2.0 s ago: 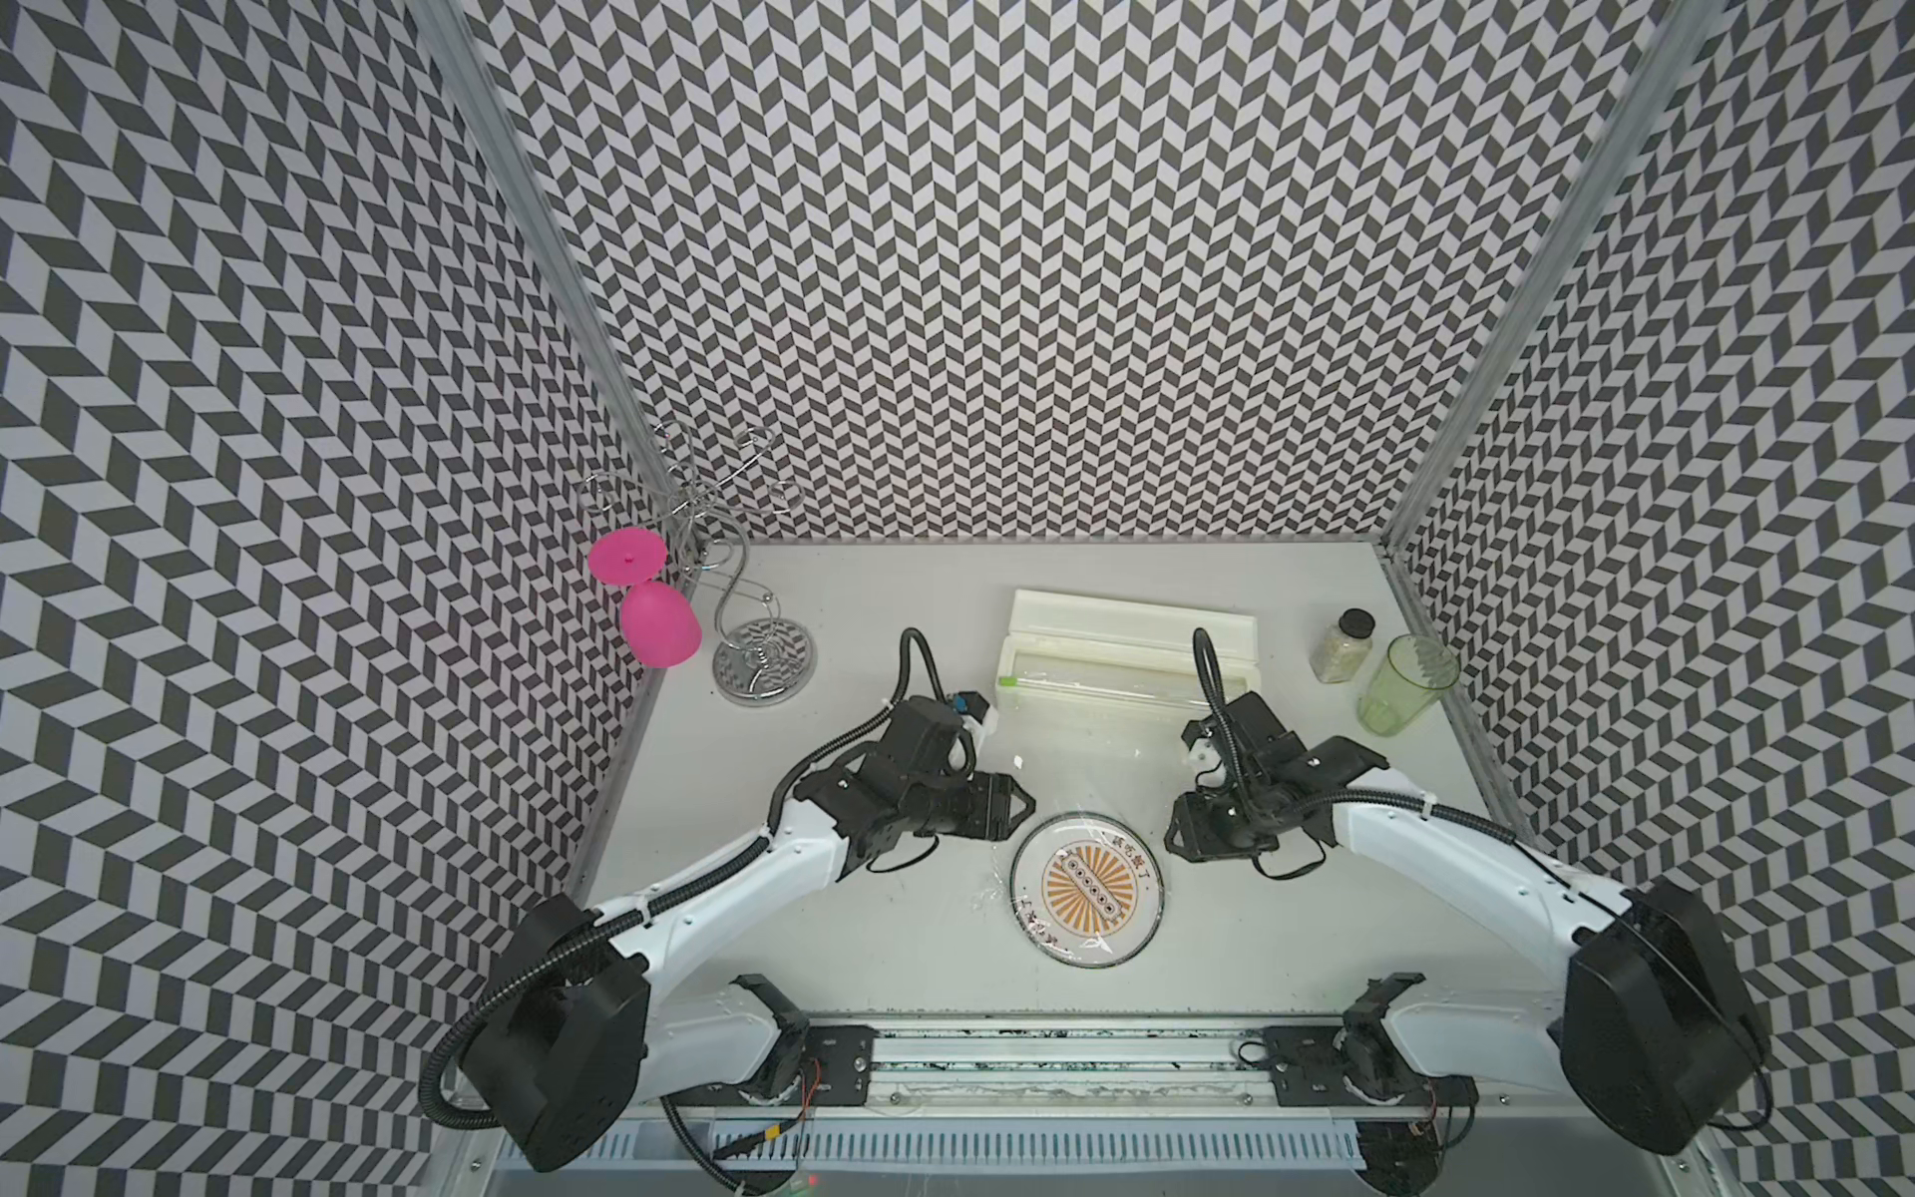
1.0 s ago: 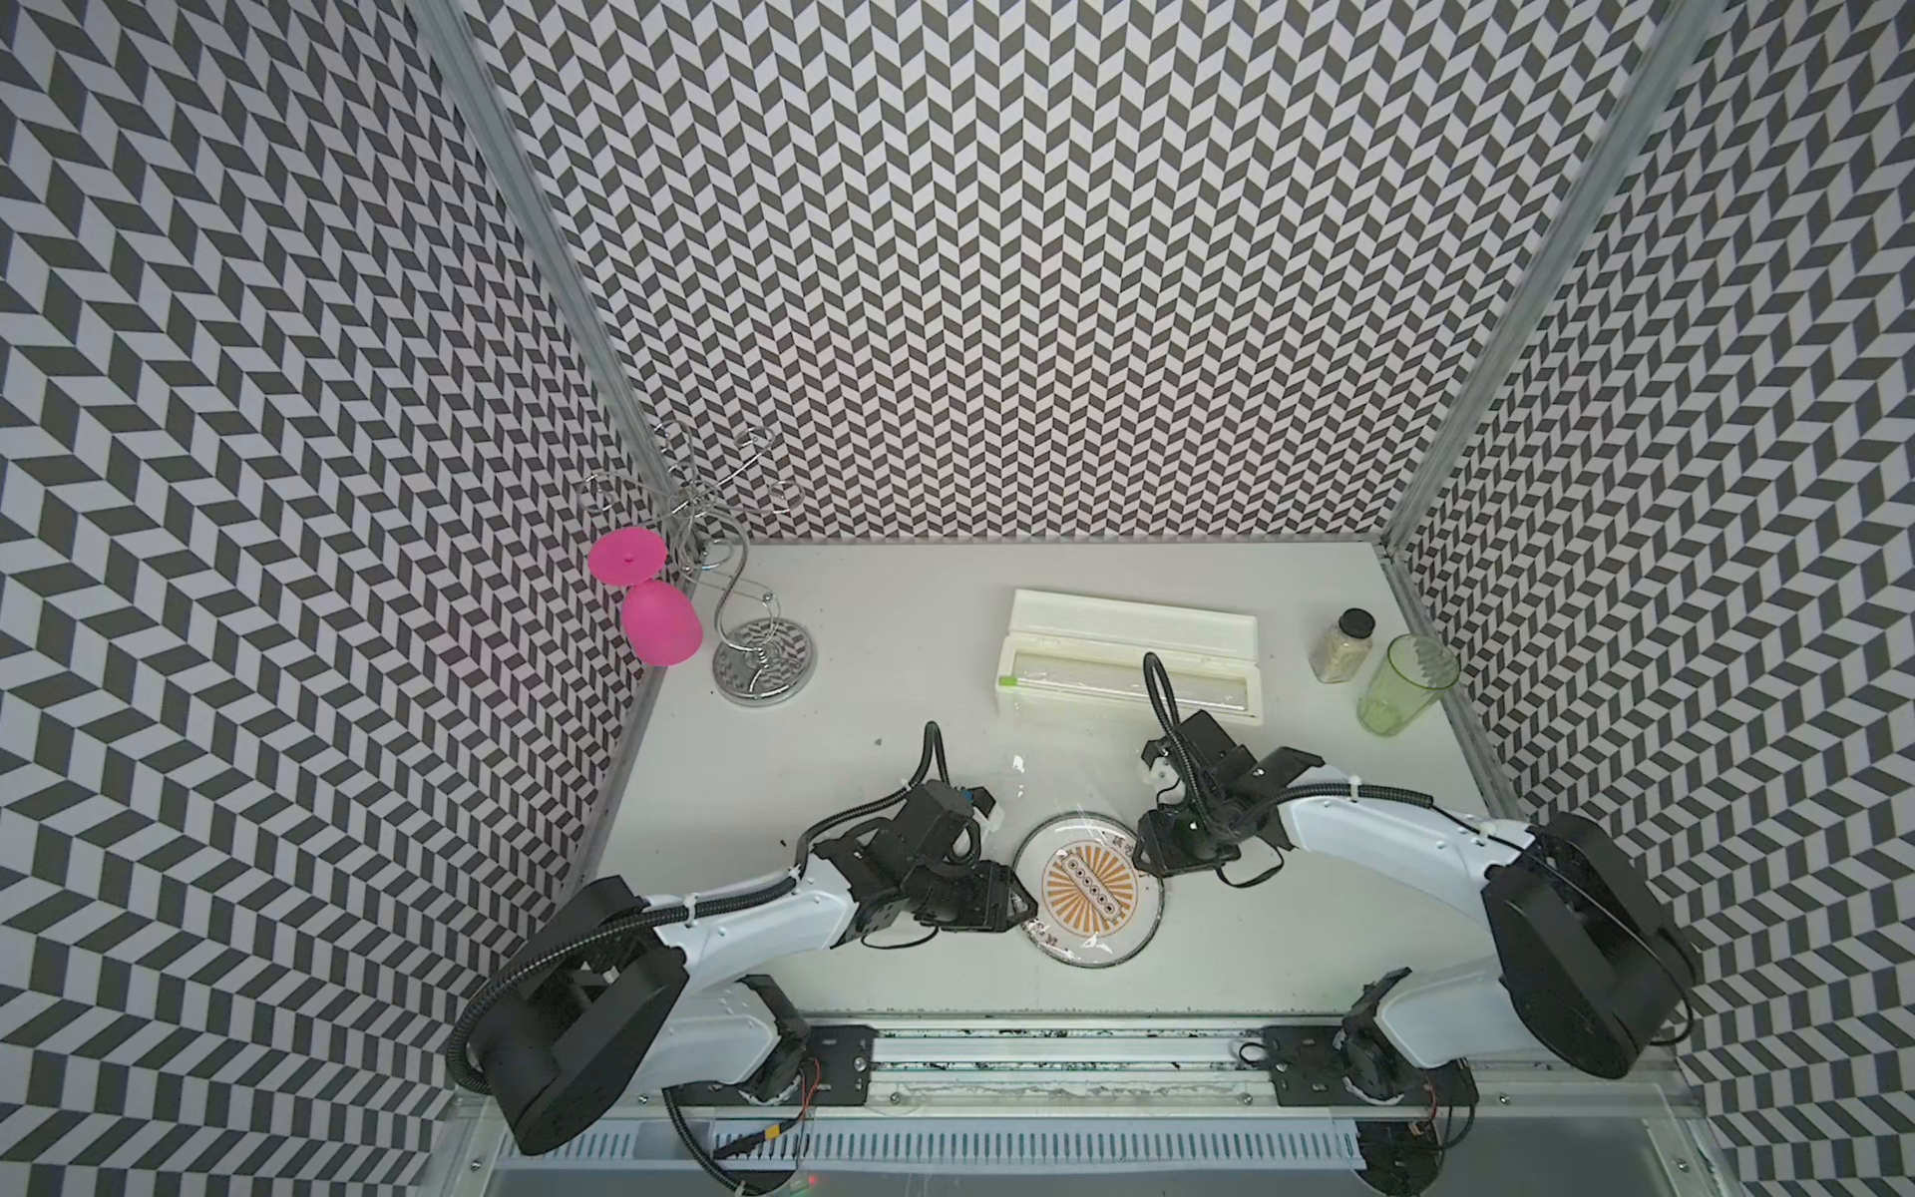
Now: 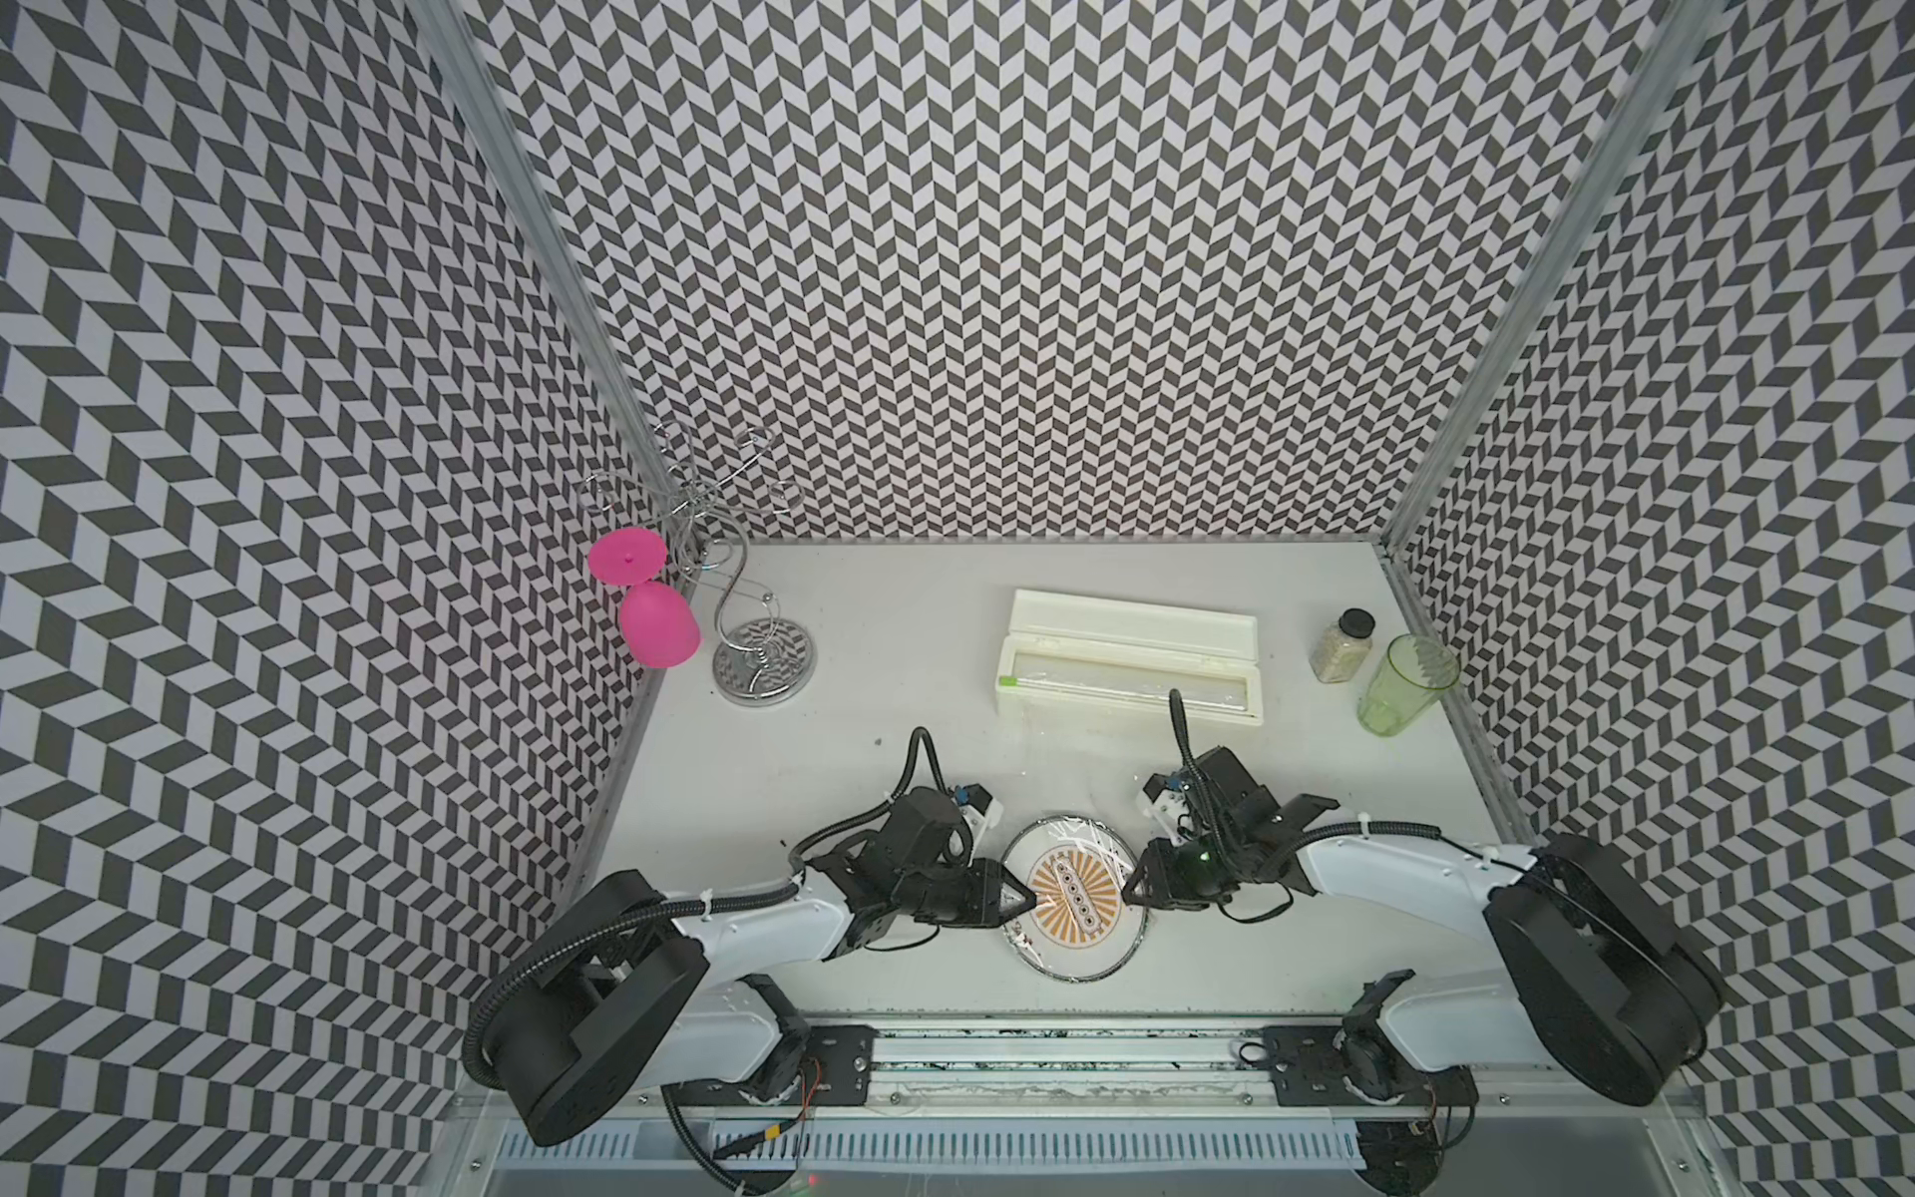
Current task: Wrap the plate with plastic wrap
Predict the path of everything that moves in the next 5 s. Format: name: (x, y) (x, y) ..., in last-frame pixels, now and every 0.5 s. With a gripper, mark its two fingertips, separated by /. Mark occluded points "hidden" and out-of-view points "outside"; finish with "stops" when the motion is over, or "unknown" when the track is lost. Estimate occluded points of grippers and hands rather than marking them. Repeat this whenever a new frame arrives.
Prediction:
round plate with orange pattern: (1074, 898) (1066, 864) (1080, 832) (1078, 808) (1075, 786) (1060, 762) (1084, 799) (1089, 808) (1051, 758) (1034, 727) (1034, 720)
clear plastic wrap sheet: (1077, 877) (1069, 854) (1083, 829) (1081, 805) (1077, 783) (1063, 759) (1085, 793) (1089, 802) (1053, 754) (1037, 725) (1037, 720)
robot's left gripper: (1021, 904)/(1035, 904) (1014, 867)/(1016, 867) (1026, 830)/(1028, 831) (1023, 801)/(1025, 801) (1023, 786)/(1024, 786) (1008, 760)/(1010, 761) (1035, 785)/(1037, 788) (1030, 786)/(1032, 789) (1001, 763)/(1003, 766) (974, 733)/(976, 734) (983, 729)/(985, 730)
robot's right gripper: (1123, 899)/(1136, 900) (1131, 846)/(1162, 850) (1117, 778)/(1154, 771) (1088, 787)/(1103, 781) (1086, 773)/(1090, 773) (1113, 739)/(1137, 744) (1073, 672)/(1084, 668) (1058, 766)/(1063, 764) (1088, 740)/(1104, 740) (1153, 695)/(1171, 705) (1126, 728)/(1141, 732)

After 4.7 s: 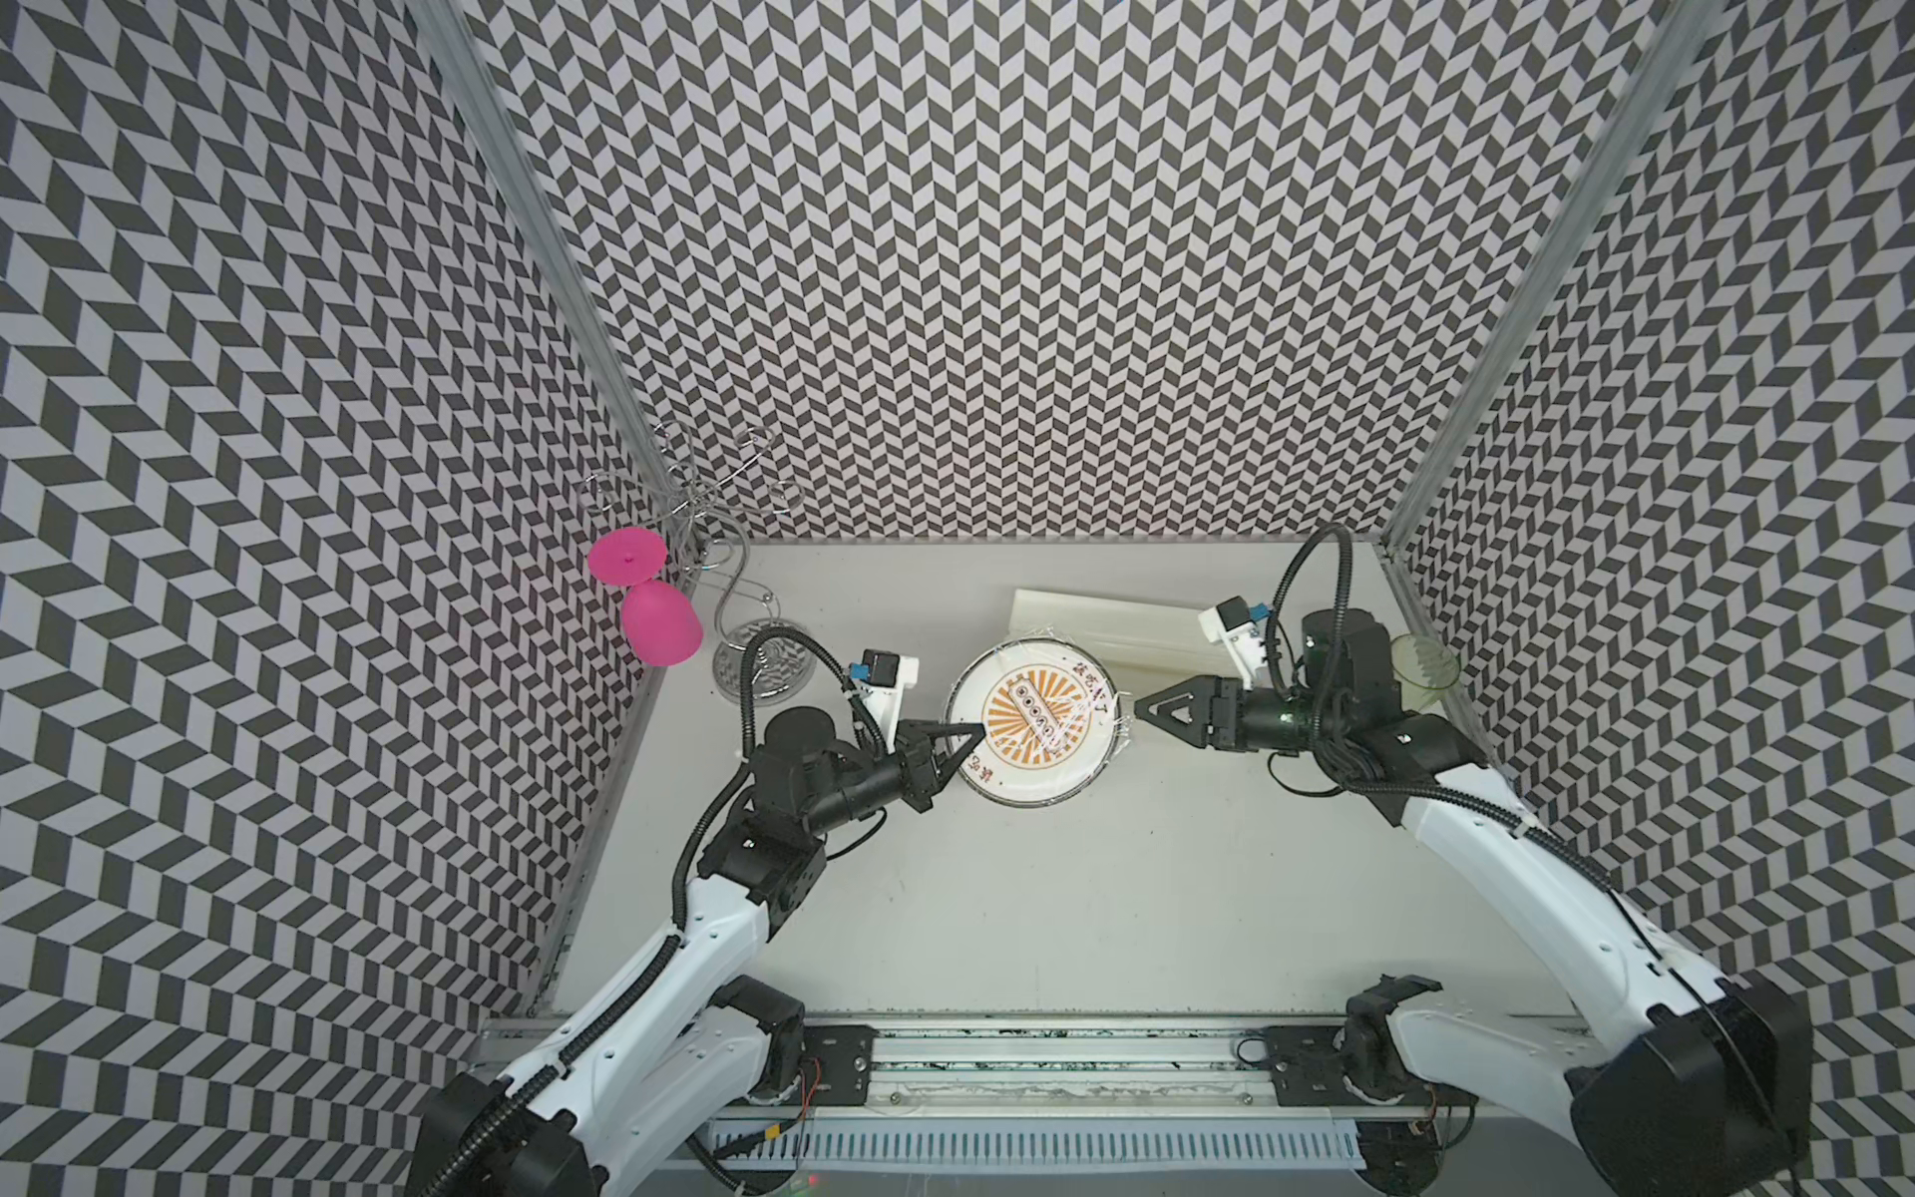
robot's right gripper: (1137, 707)/(1158, 712) (1124, 734)/(1134, 738) (1121, 733)/(1126, 735) (1125, 737)/(1125, 737) (1127, 739)/(1135, 742) (1128, 728)/(1130, 733) (1120, 725)/(1121, 727) (1125, 725)/(1125, 725) (1112, 728)/(1114, 731) (1155, 705)/(1176, 717) (1079, 715)/(1097, 717)

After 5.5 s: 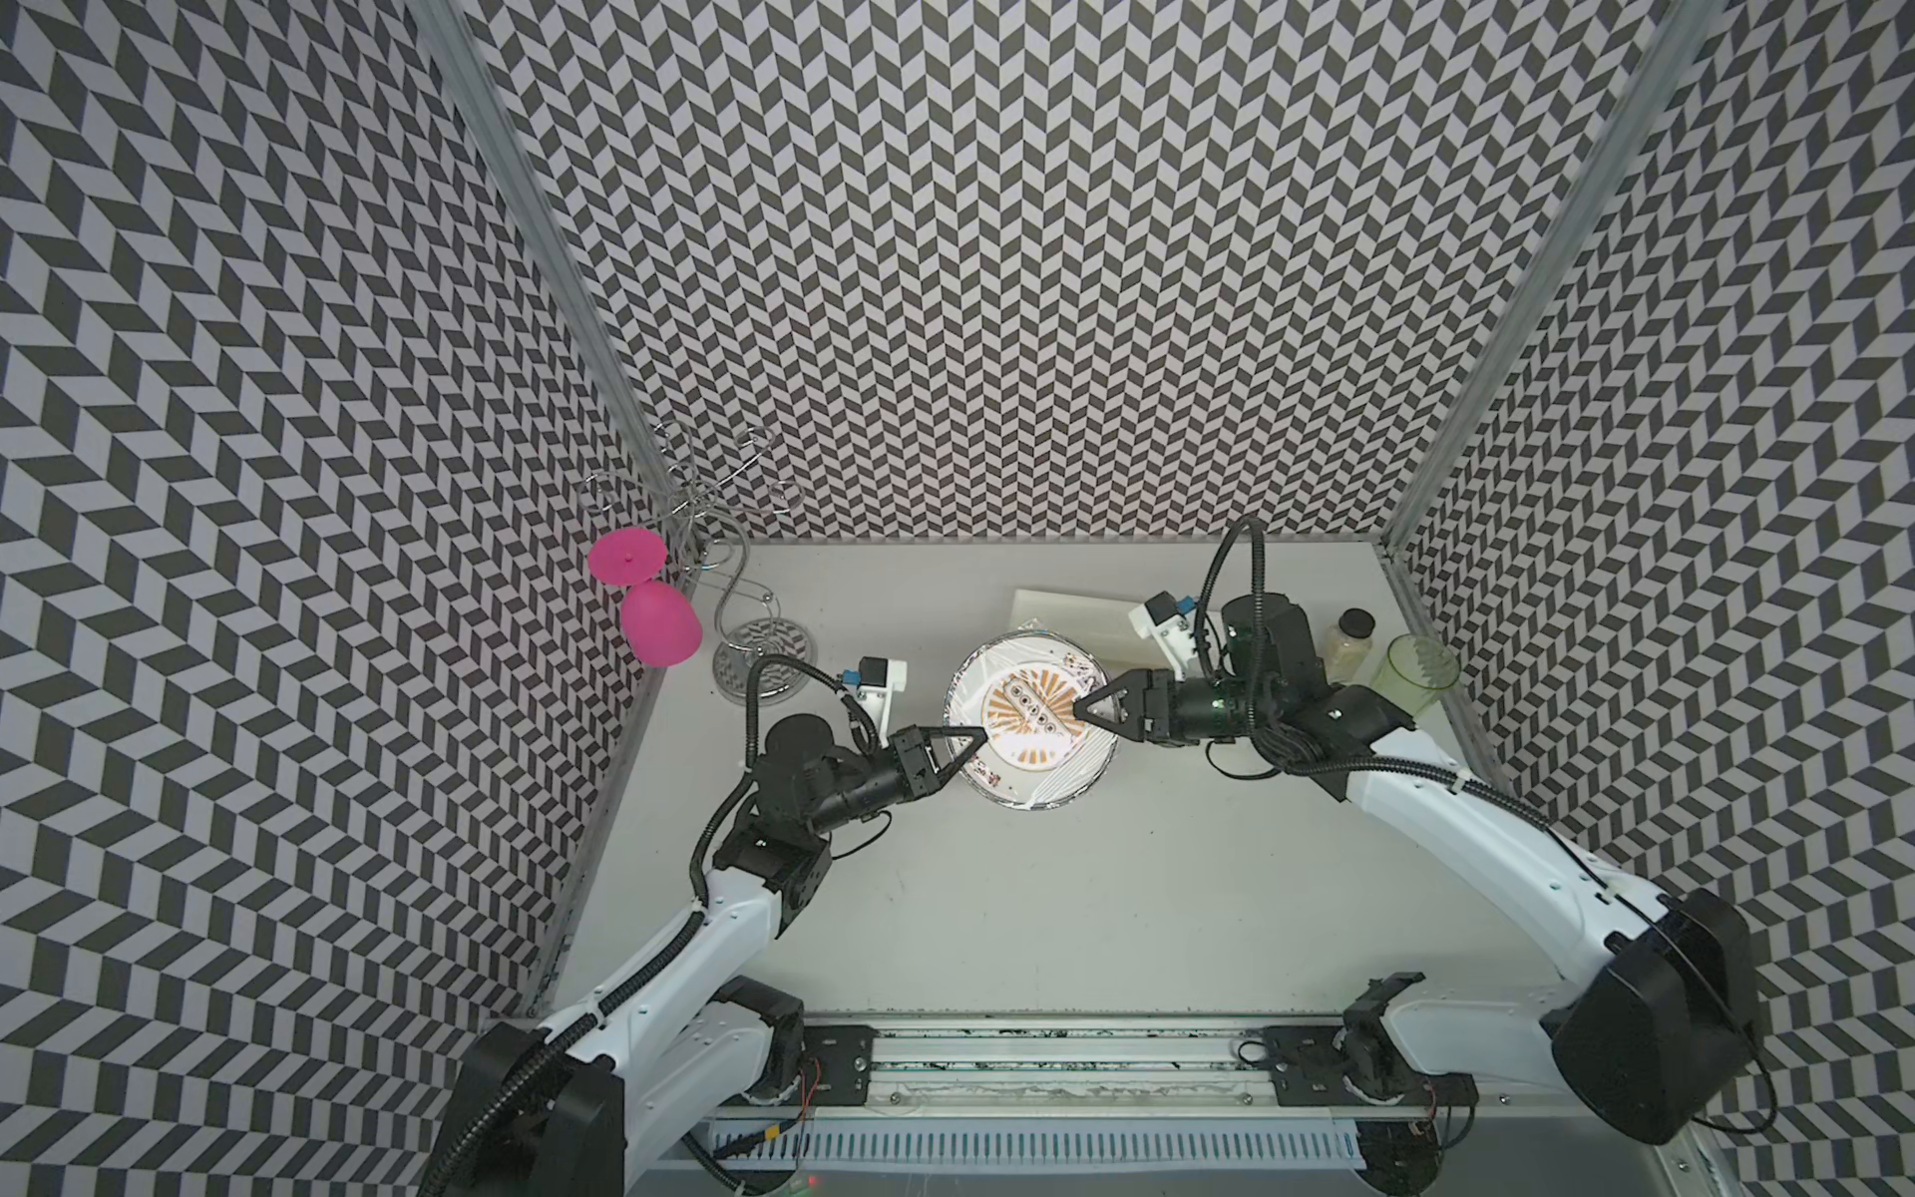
round plate with orange pattern: (1032, 721) (1017, 709) (1017, 709) (1014, 715) (1046, 719) (1052, 722) (1047, 762) (1049, 752) (1060, 725) (1070, 715) (1057, 726)
clear plastic wrap sheet: (1032, 721) (1017, 709) (1017, 709) (1014, 715) (1046, 719) (1052, 722) (1047, 762) (1049, 752) (1060, 725) (1070, 715) (1057, 726)
robot's left gripper: (982, 733)/(983, 732) (971, 734)/(973, 733) (974, 732)/(975, 731) (975, 743)/(976, 741) (1005, 749)/(1006, 748) (929, 716)/(949, 703) (987, 714)/(1014, 714) (1003, 709)/(1004, 709) (927, 695)/(947, 682) (978, 757)/(997, 746) (990, 751)/(1006, 741)
robot's right gripper: (1077, 707)/(1099, 714) (1078, 750)/(1105, 762) (1077, 739)/(1082, 742) (1073, 757)/(1097, 773) (1074, 745)/(1080, 748) (1087, 740)/(1089, 741) (1085, 777)/(1087, 777) (1083, 771)/(1085, 772) (1097, 739)/(1098, 741) stops

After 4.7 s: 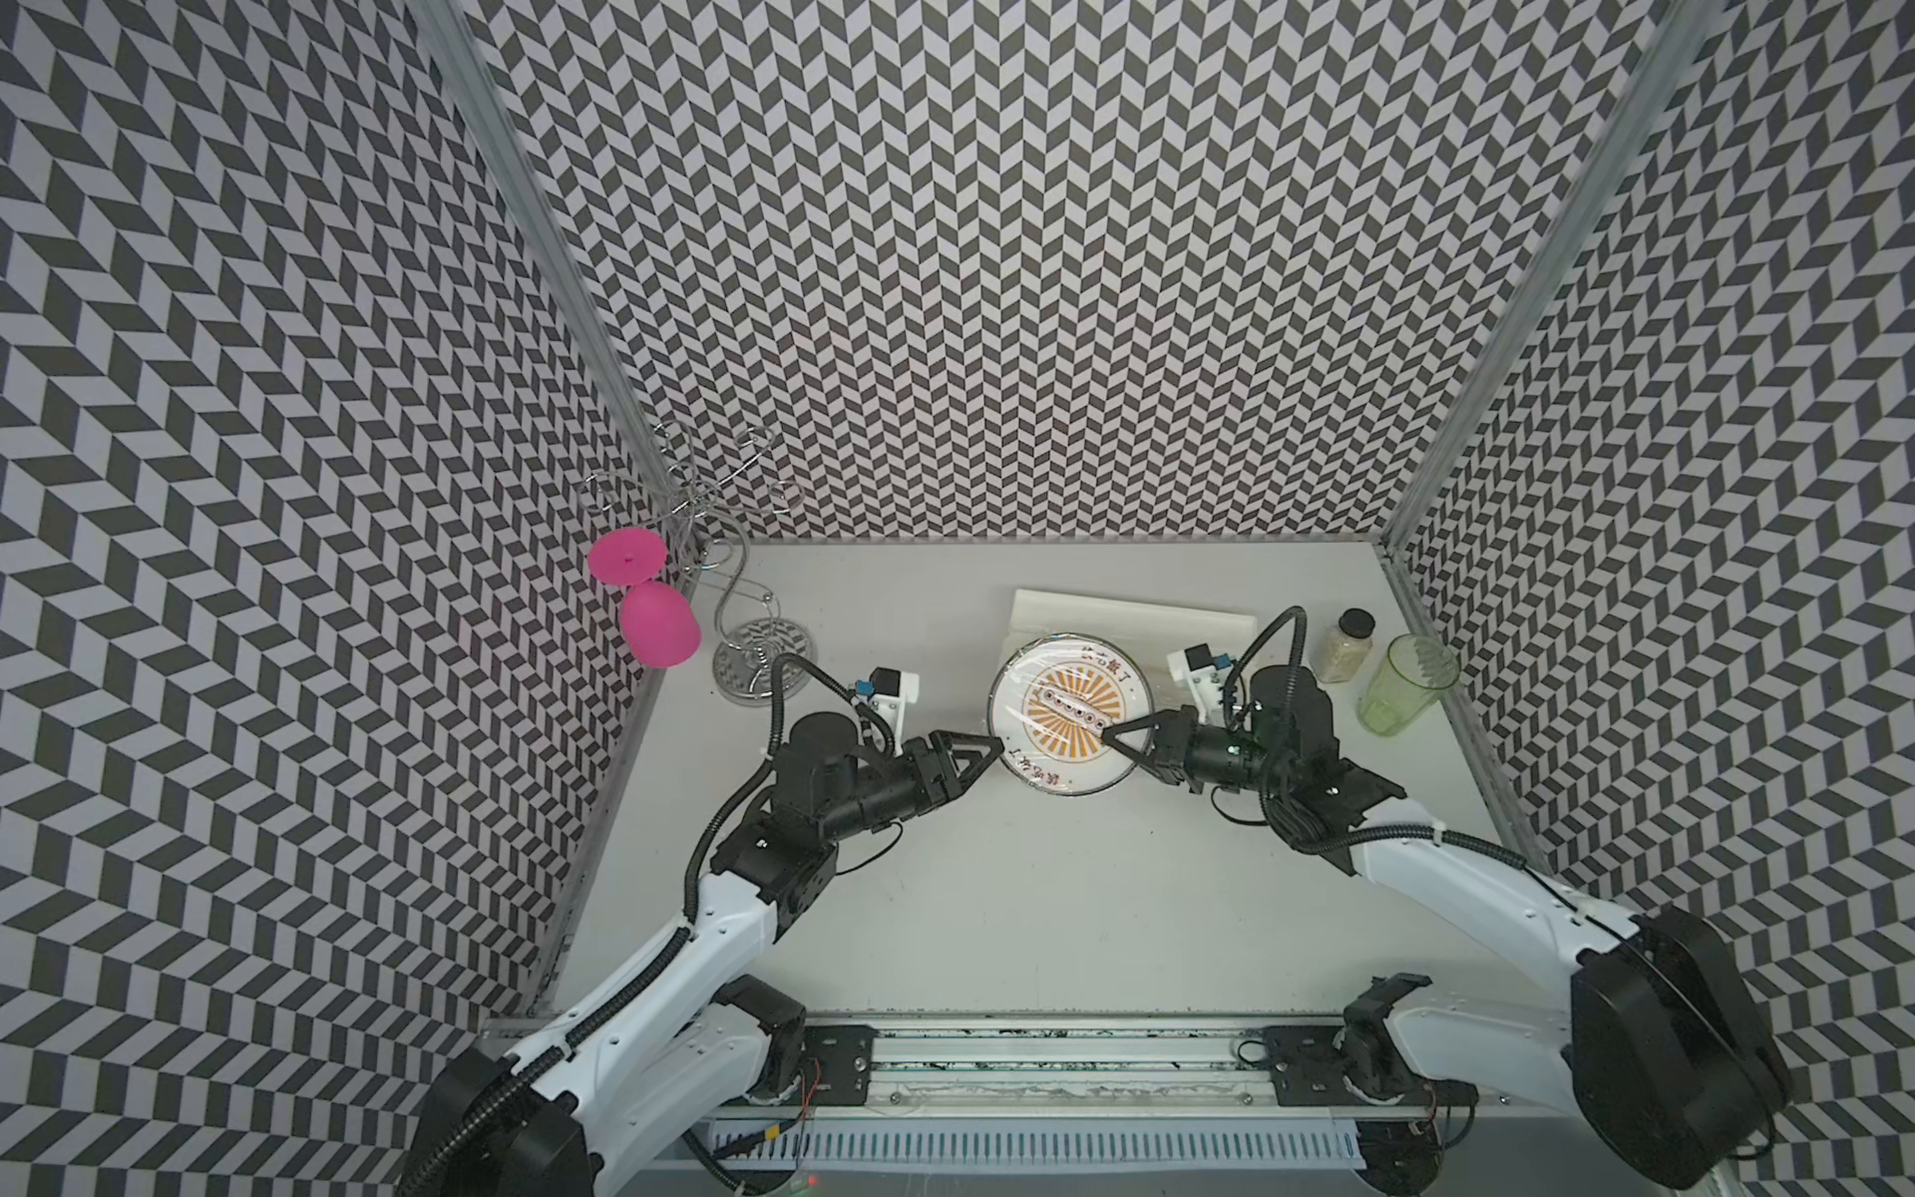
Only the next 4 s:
round plate with orange pattern: (1071, 715) (1047, 733) (1063, 756) (1079, 779) (1095, 802) (1095, 814) stops
clear plastic wrap sheet: (1071, 715) (1047, 733) (1063, 756) (1079, 779) (1095, 802) (1095, 814) stops
robot's left gripper: (983, 756)/(1002, 745) (995, 744)/(1006, 738) (1006, 737)/(1008, 736) (1008, 770)/(1029, 760) (967, 783)/(994, 772) (950, 742)/(983, 736) (832, 709)/(887, 699) (716, 756)/(776, 728) (746, 711)/(820, 698)
robot's right gripper: (1103, 736)/(1104, 738) (1083, 752)/(1084, 754) (1084, 761)/(1085, 763) (1099, 776)/(1100, 779) (1121, 828)/(1123, 831) (1118, 833)/(1138, 854) (1193, 699)/(1250, 718) (1289, 709)/(1370, 731) (1283, 682)/(1362, 698)

